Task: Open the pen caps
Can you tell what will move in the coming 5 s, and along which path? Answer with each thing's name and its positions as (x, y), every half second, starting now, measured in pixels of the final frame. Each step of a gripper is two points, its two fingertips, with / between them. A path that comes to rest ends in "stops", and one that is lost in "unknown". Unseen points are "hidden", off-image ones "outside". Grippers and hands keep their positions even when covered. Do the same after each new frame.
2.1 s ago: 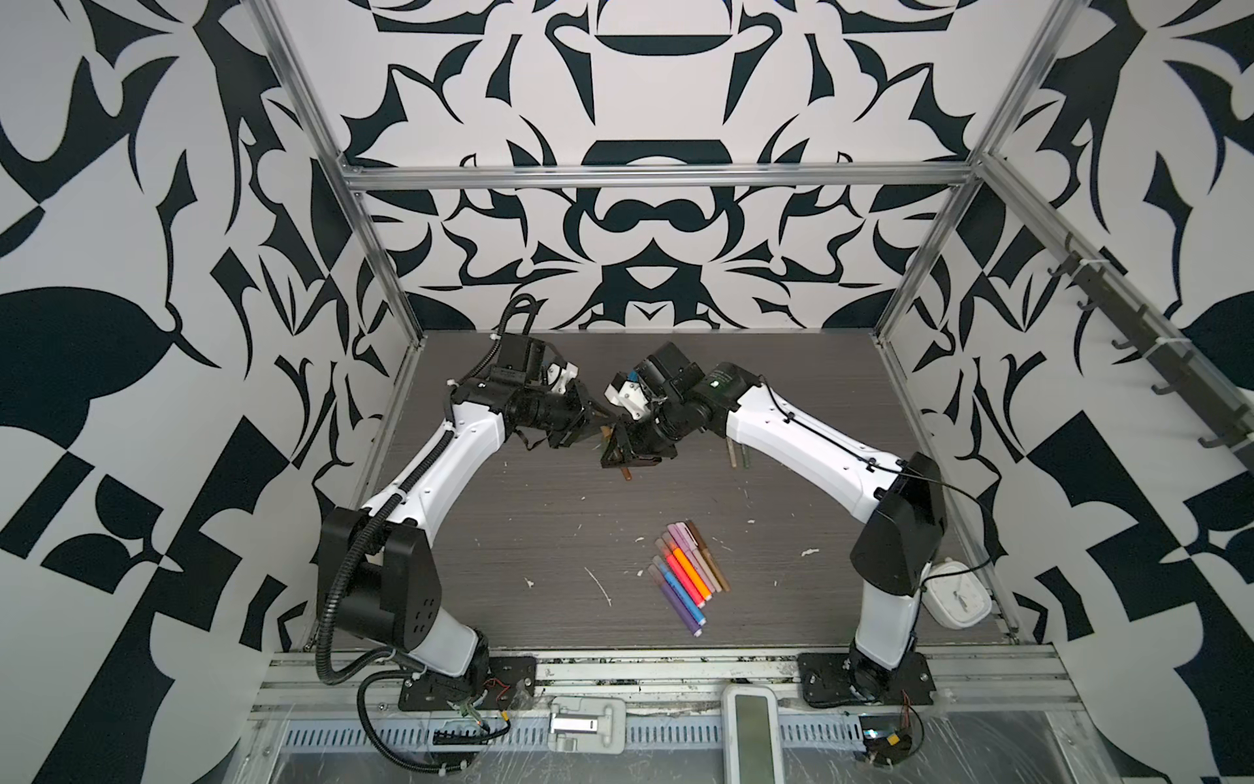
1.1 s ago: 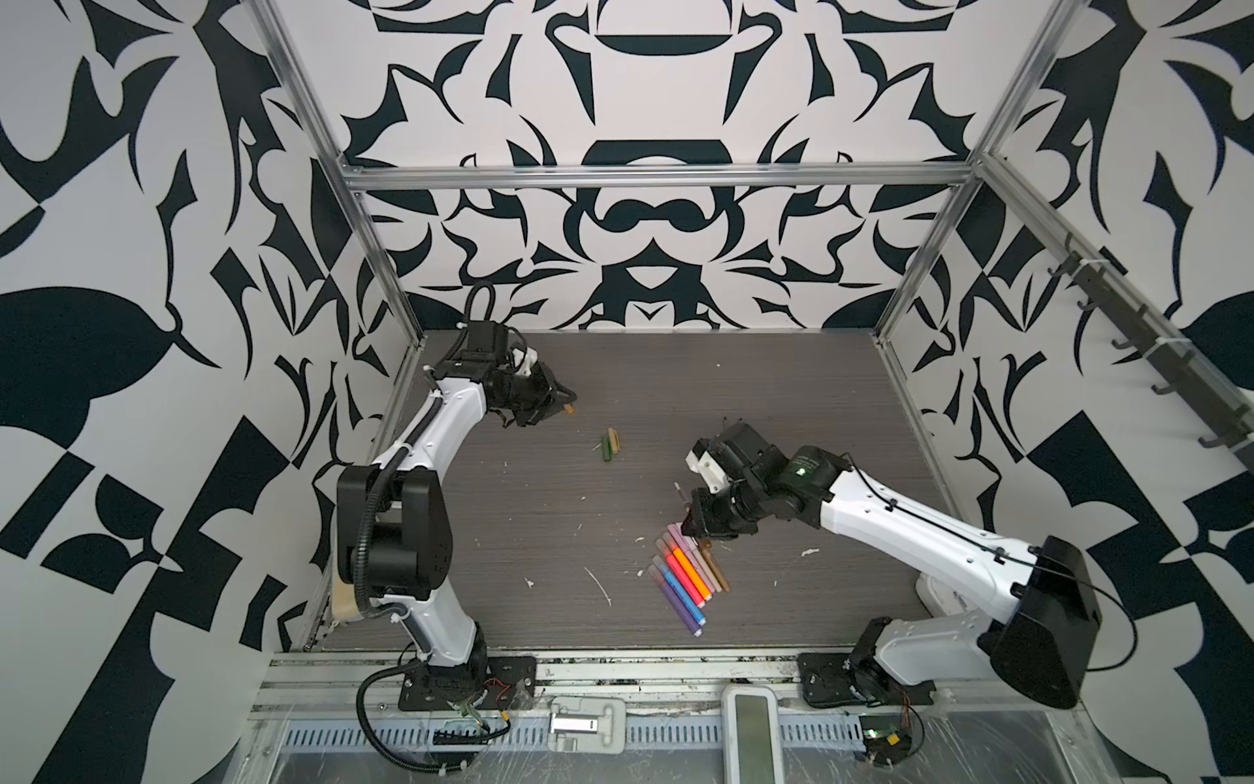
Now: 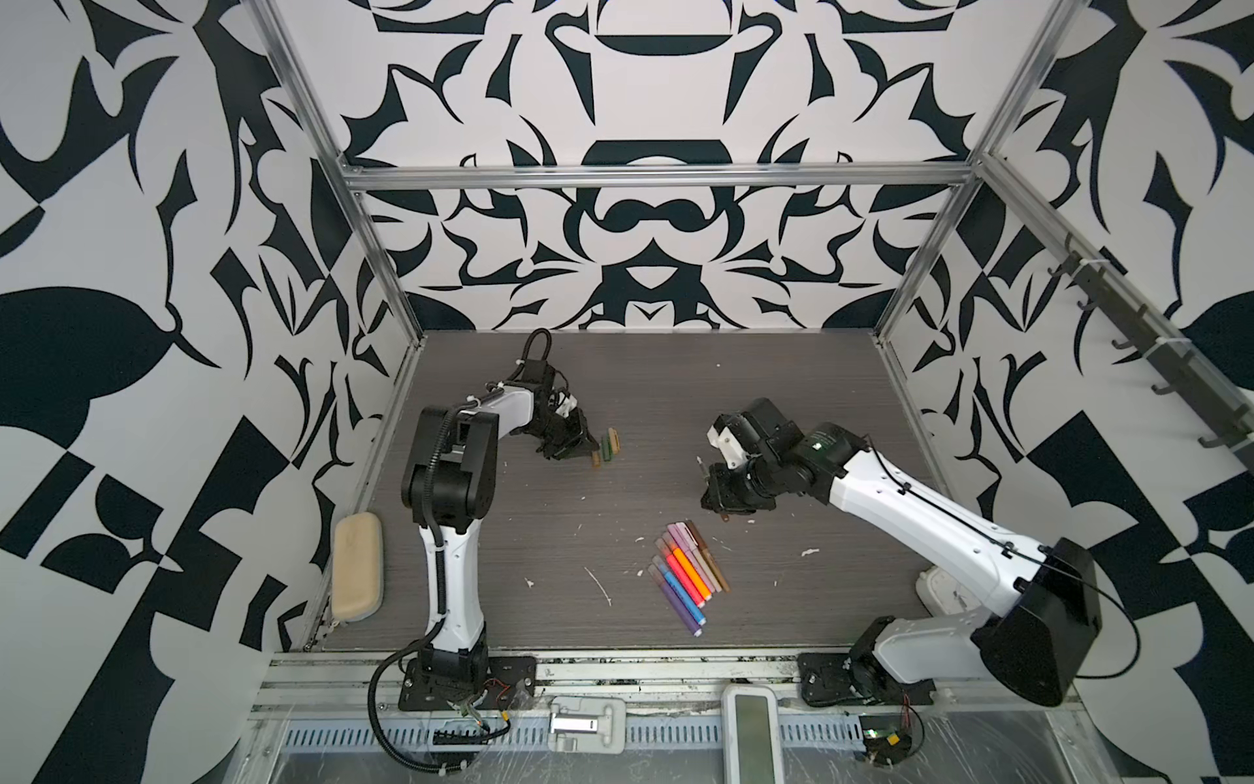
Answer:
ochre pen body: (717, 492) (718, 492) (719, 492) (718, 493) (717, 494) (720, 492) (724, 489) (730, 479) (748, 443) (758, 429) (760, 439)
robot's left gripper: (592, 451)/(597, 448) (589, 448)/(598, 443) (592, 447)/(600, 440) (591, 446)/(599, 440) (588, 465)/(599, 456) (591, 458)/(601, 449) (596, 454)/(606, 445) (597, 447)/(607, 438) (574, 434)/(583, 425) (553, 450)/(563, 440) (555, 442)/(565, 432)
robot's right gripper: (703, 504)/(707, 504) (704, 503)/(709, 503) (704, 503)/(709, 503) (703, 503)/(708, 503) (702, 504)/(706, 504) (702, 505)/(706, 505) (703, 505)/(707, 506) (729, 481)/(733, 481) (761, 447)/(764, 448) (751, 439)/(755, 440) (751, 452)/(755, 453)

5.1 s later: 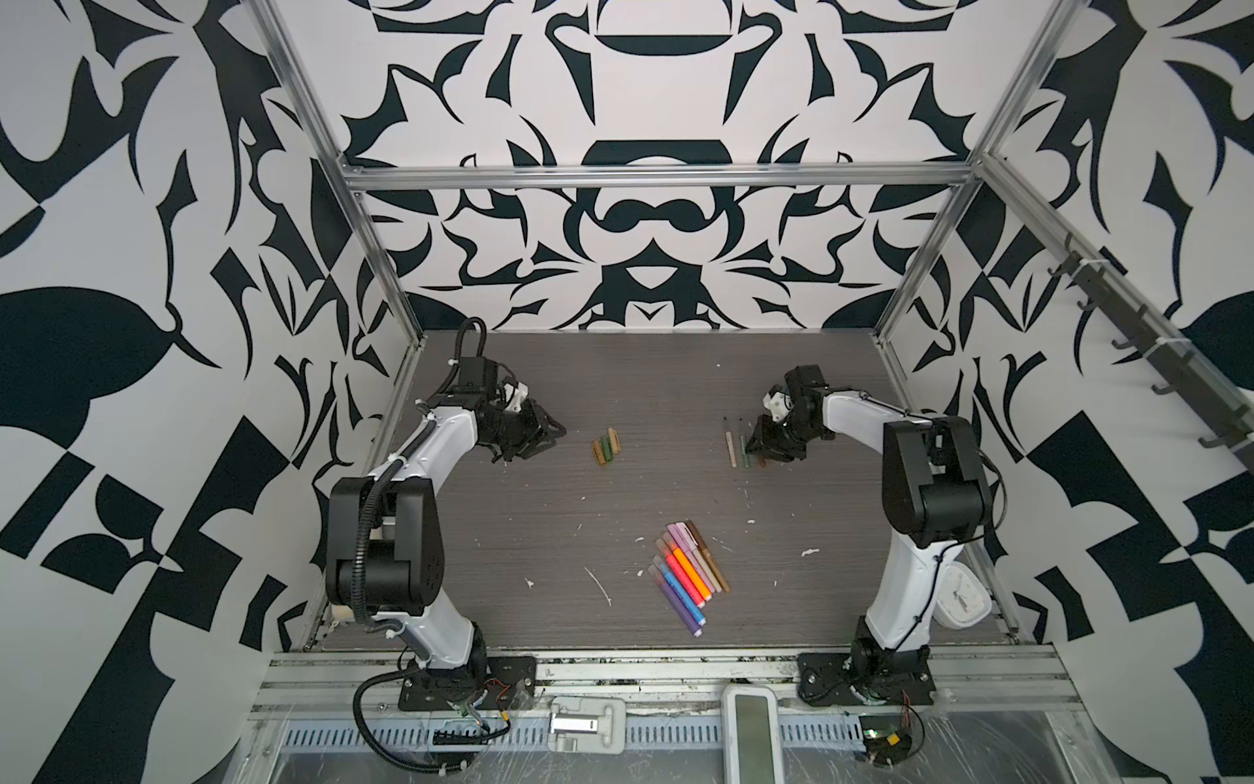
robot's right gripper: (748, 450)/(759, 454) (739, 445)/(756, 453) (741, 445)/(748, 449) (742, 438)/(746, 440) (736, 434)/(746, 440) (727, 428)/(744, 439) (723, 425)/(740, 438) (723, 421)/(746, 435) (713, 432)/(742, 430) (709, 562)/(723, 556) (721, 588)/(735, 584)

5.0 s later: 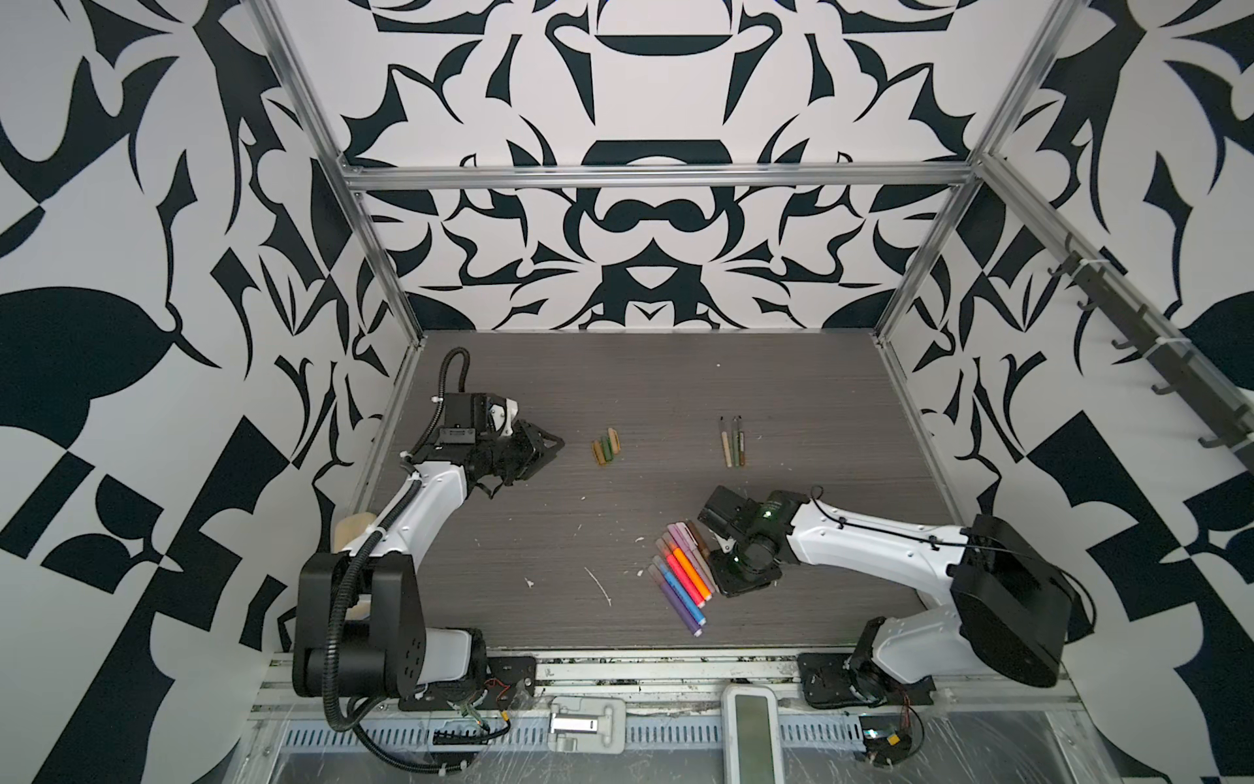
brown pen cap: (696, 533) (696, 533) (703, 525) (689, 499) (648, 450) (626, 448) stops
brown pen body: (711, 561) (711, 561) (718, 553) (701, 525) (656, 473) (632, 470) stops
robot's left gripper: (555, 453)/(562, 443) (555, 456)/(562, 446) (555, 456)/(563, 446) (562, 454)/(571, 441) (604, 450)/(614, 437) (618, 448)/(629, 436) stops
robot's right gripper: (721, 588)/(735, 585) (724, 589)/(735, 586) (719, 580)/(729, 576) (725, 539)/(729, 538) (657, 489)/(660, 489) (633, 487)/(635, 487) (627, 483)/(630, 483) (628, 462)/(640, 462) (621, 473)/(632, 474) stops

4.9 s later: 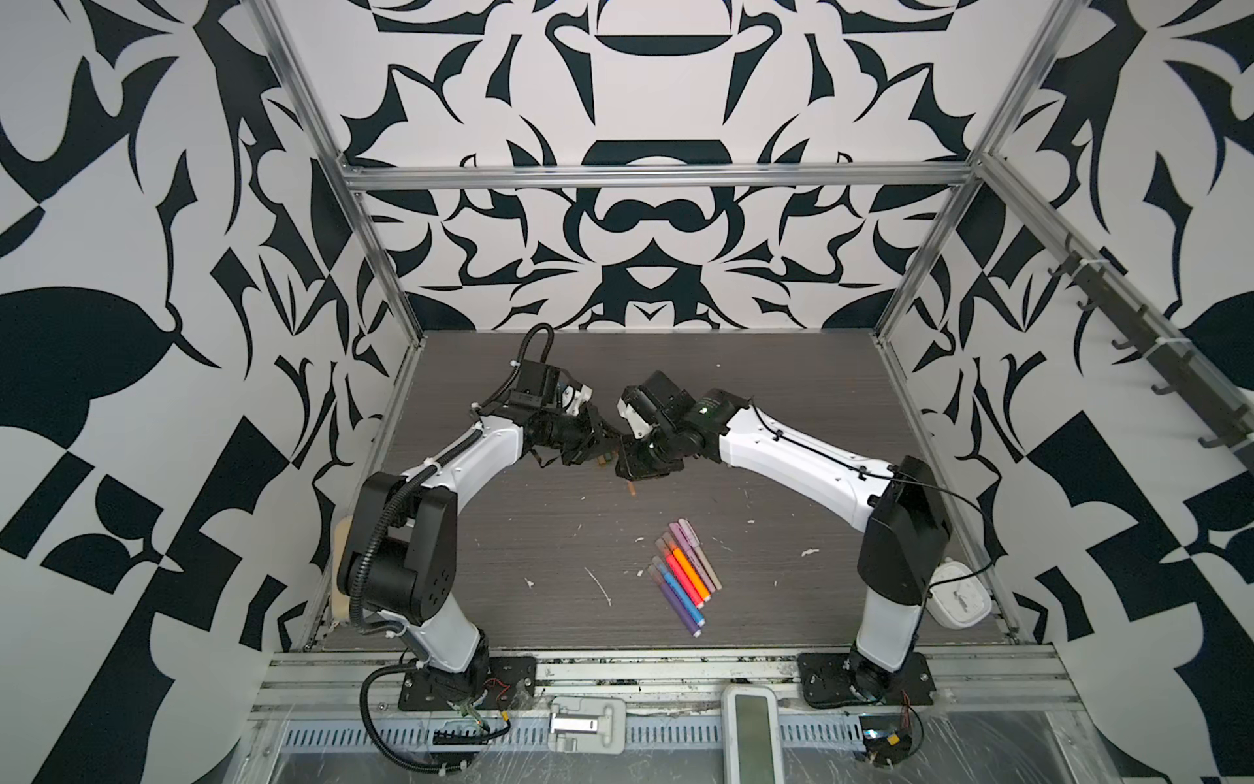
brown pen cap: (619, 449) (617, 449) (609, 443) (573, 438) (570, 455) (596, 457) stops
brown pen body: (627, 470) (625, 470) (623, 470) (669, 492) (686, 490) (696, 482) (696, 482) (694, 482) (694, 482) (694, 482) (709, 470)
robot's left gripper: (622, 444)/(625, 440) (622, 445)/(625, 441) (614, 443)/(617, 440) (565, 422)/(567, 419) (573, 453)/(576, 450) (597, 455)/(599, 452) (594, 460)/(596, 457) (592, 462)/(600, 453) stops
robot's right gripper: (616, 472)/(628, 470) (614, 475)/(623, 474) (616, 479)/(620, 479) (669, 518)/(672, 518) (680, 496)/(684, 496) (689, 489)/(693, 489) stops

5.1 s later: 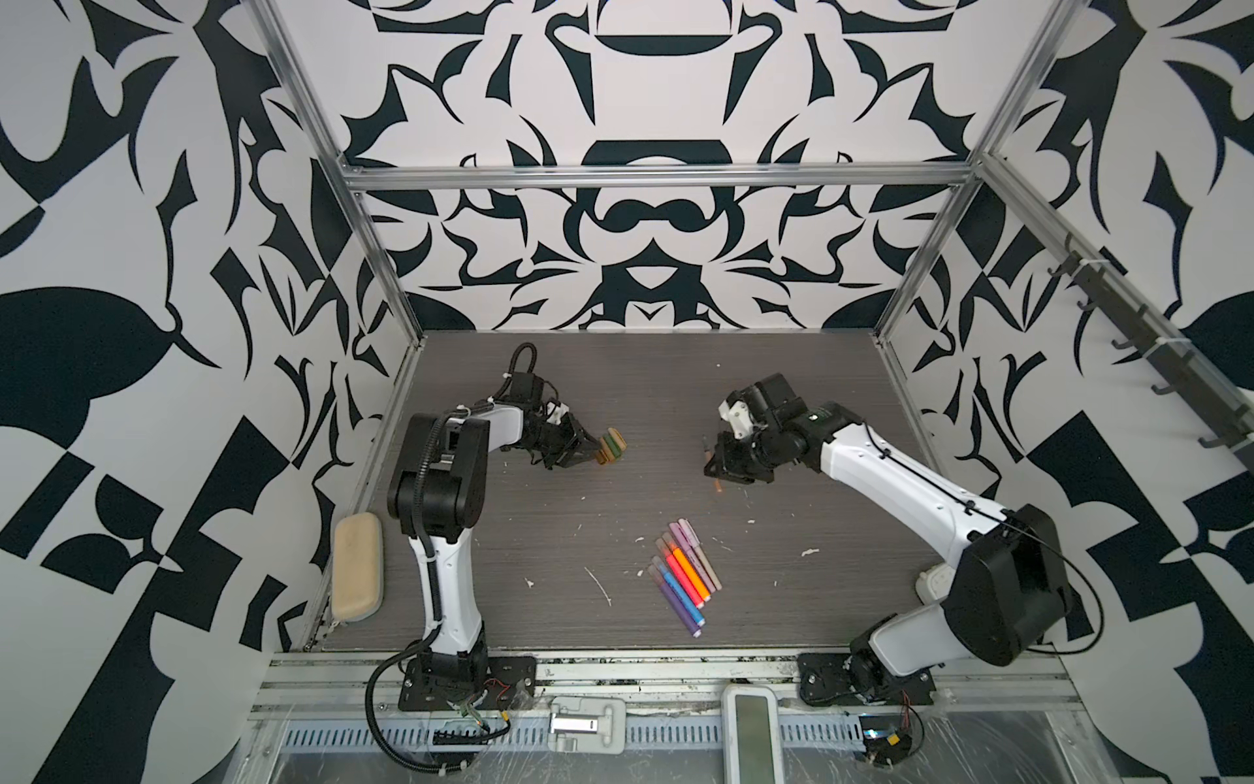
brown pen body: (713, 466) (774, 429) (765, 436) (755, 443) (747, 445) stops
robot's left gripper: (593, 455)/(600, 446) (574, 455)/(581, 446) (565, 468)/(572, 458) stops
robot's right gripper: (705, 473)/(708, 474) (768, 436)/(770, 438) (755, 448)/(758, 450) (751, 449)/(757, 453) (742, 442)/(759, 452) (738, 438)/(756, 451) (731, 432)/(748, 446) (728, 430)/(744, 444) (726, 428)/(742, 442) (724, 425)/(741, 440) (737, 426)/(758, 442)

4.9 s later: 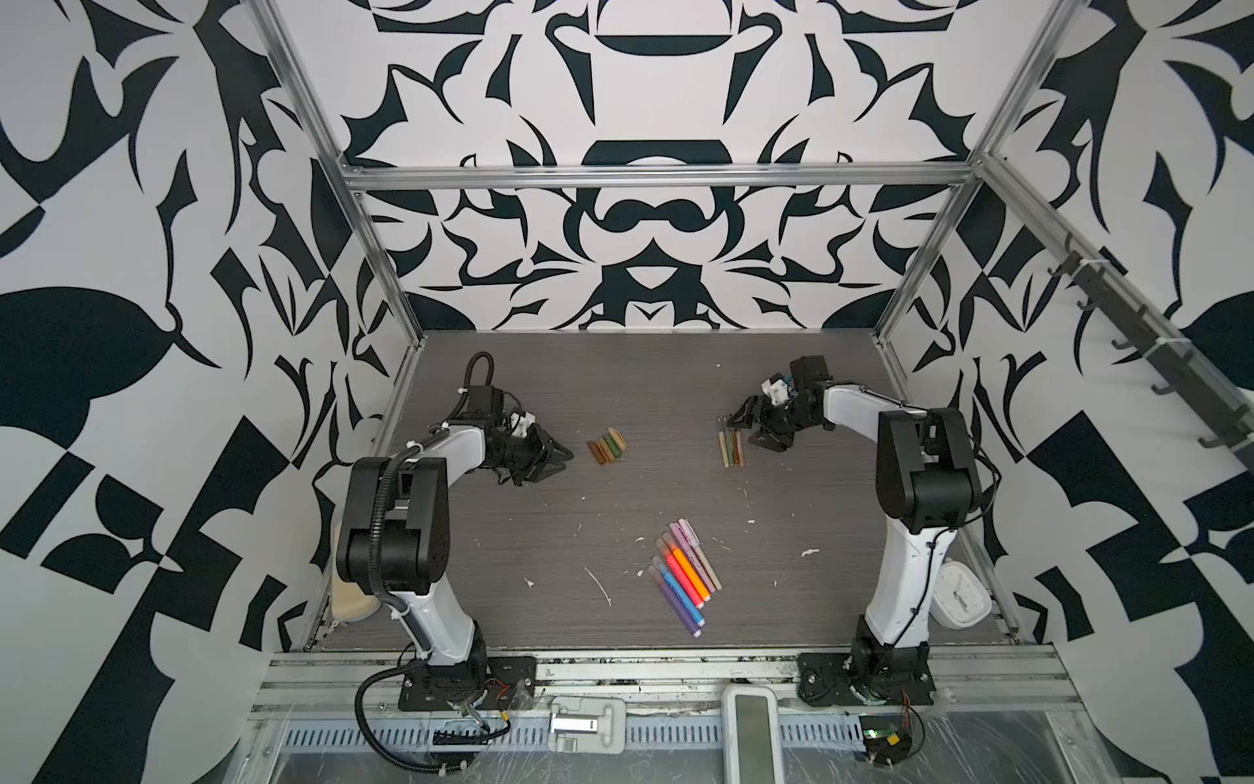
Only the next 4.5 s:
beige pen with pink cap: (701, 555) (701, 555) (701, 555) (701, 555) (710, 546) (711, 535) (703, 519) stops
robot's left gripper: (565, 465)/(572, 455) (555, 464)/(563, 455) (554, 466)/(562, 454) (580, 481)/(588, 469) (597, 480)/(606, 468) (625, 488)/(635, 475) (685, 484)/(699, 474) (681, 487)/(695, 479) (691, 477)/(696, 475) (691, 478)/(695, 476)
robot's right gripper: (729, 424)/(749, 439) (744, 464)/(767, 474) (713, 560)/(729, 557) (713, 574)/(726, 570) (716, 571)/(729, 567) (725, 566)/(729, 565) (708, 531)/(712, 530) (706, 532)/(709, 531) (697, 520)/(715, 518) (690, 502)/(703, 504)

